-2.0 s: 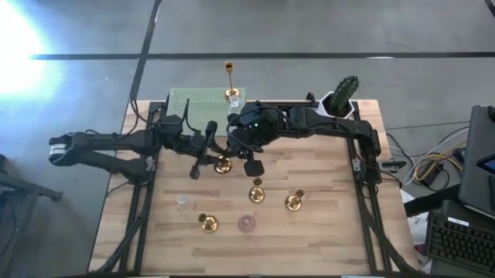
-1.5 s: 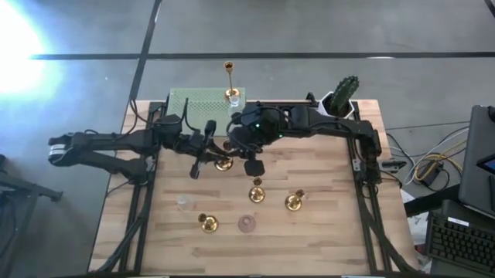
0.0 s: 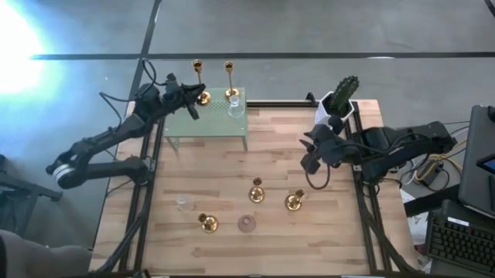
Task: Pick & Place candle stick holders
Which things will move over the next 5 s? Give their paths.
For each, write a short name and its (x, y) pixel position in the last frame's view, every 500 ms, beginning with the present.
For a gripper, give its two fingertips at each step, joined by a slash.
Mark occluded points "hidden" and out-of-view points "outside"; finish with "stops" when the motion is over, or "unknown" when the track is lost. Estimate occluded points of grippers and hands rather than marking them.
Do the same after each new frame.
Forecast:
robot's left gripper: (203, 84)/(204, 84) (205, 78)/(206, 79) (206, 81)/(206, 82) (208, 82)/(208, 83) (207, 82)/(208, 83) (207, 83)/(207, 84) (207, 83)/(208, 84) (205, 84)/(209, 87) (199, 85)/(206, 91) (191, 102)/(195, 109) (205, 139)/(201, 148)
robot's right gripper: (300, 139)/(304, 134) (316, 133)/(318, 131) stops

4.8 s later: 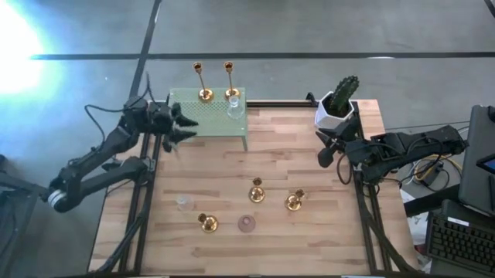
gold candlestick holder: (257, 191) (257, 191) (257, 191) (257, 191) (257, 191) (257, 191) (257, 191) (258, 191) (246, 171) (231, 163) (225, 164)
robot's left gripper: (197, 124)/(195, 133) (218, 154)/(213, 163) (228, 164)/(222, 173) (235, 171)/(229, 180) (233, 164)/(227, 174) (229, 161)/(223, 172) (229, 161)/(223, 172) (229, 161)/(223, 172) (230, 158)/(224, 169) stops
robot's right gripper: (316, 133)/(318, 130) (316, 132)/(318, 130) (316, 132)/(318, 129) (310, 140)/(312, 138) (278, 167)/(279, 164) (263, 185)/(264, 176) (255, 197)/(255, 187) (254, 187)/(254, 186) (246, 168)/(246, 168) (230, 161)/(230, 161) (223, 162)/(223, 162)

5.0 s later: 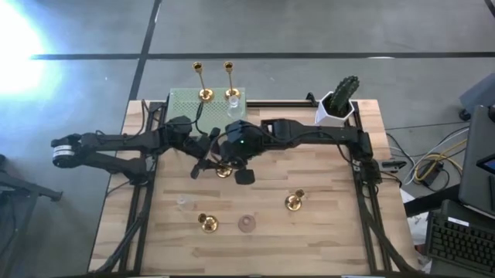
gold candlestick holder: (225, 164) (225, 162) (224, 154) (203, 123) (184, 103) (175, 90) (180, 85) stops
robot's left gripper: (230, 157)/(226, 167) (228, 161)/(228, 162) (228, 151)/(228, 153) (204, 117)/(204, 118) (175, 96)/(176, 96) (175, 87)/(176, 87) (181, 82)/(182, 83) (177, 81)/(178, 81) (180, 80)/(180, 80) stops
robot's right gripper: (223, 162)/(223, 162) (223, 161)/(223, 161) (238, 156)/(238, 151) (275, 146)/(277, 141) (294, 138)/(296, 135) (301, 137)/(302, 134) stops

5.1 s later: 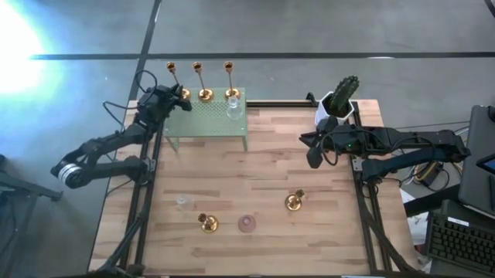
robot's left gripper: (178, 83)/(182, 84) (175, 83)/(183, 86) (171, 90)/(179, 94) (178, 105)/(181, 112) (191, 134)/(188, 142) (191, 153)/(186, 162) (189, 154)/(182, 164) (194, 161)/(187, 170) (199, 166)/(191, 174) (201, 162)/(194, 171) (202, 162)/(196, 171)
robot's right gripper: (299, 138)/(300, 137) (299, 139)/(300, 137) (299, 140)/(300, 139) (298, 145)/(299, 143) (298, 146)/(298, 144) (301, 161)/(301, 159) (310, 175)/(310, 175) (304, 166)/(304, 166) (305, 173)/(305, 173) (309, 182)/(309, 181) (302, 185)/(302, 185)

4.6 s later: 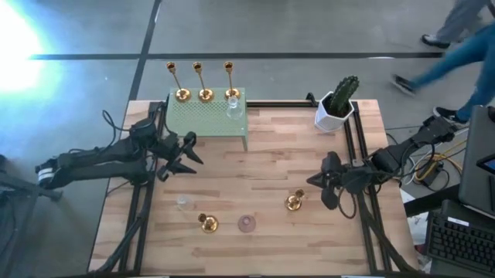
robot's left gripper: (201, 162)/(194, 171) (204, 164)/(198, 172) (213, 167)/(207, 176) (229, 182)/(222, 191) (240, 193)/(233, 201) (240, 196)/(233, 204) (241, 198)/(235, 205) (246, 207)/(239, 213) (250, 207)/(242, 213) (254, 212)/(246, 217) (256, 213)/(248, 218)
robot's right gripper: (307, 182)/(307, 182) (298, 188)/(298, 188) (291, 190)/(291, 190) (292, 175)/(292, 175) stops

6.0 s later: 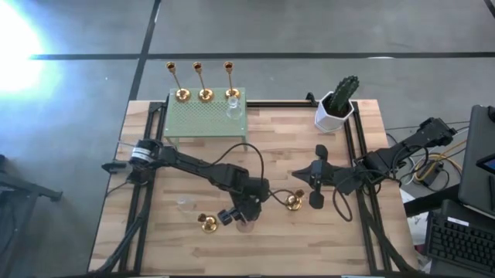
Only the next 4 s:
pink glass candle holder: (245, 224) (248, 218) (251, 208) (249, 188) (242, 161) (227, 133) (215, 113) (211, 107) (211, 108)
robot's left gripper: (253, 221)/(247, 224) (251, 221)/(249, 222) (252, 207)/(251, 208) (247, 193)/(246, 194) (238, 157)/(237, 158) (221, 119)/(221, 120) (209, 100)/(210, 101) (205, 96)/(206, 96) (208, 100)/(209, 101)

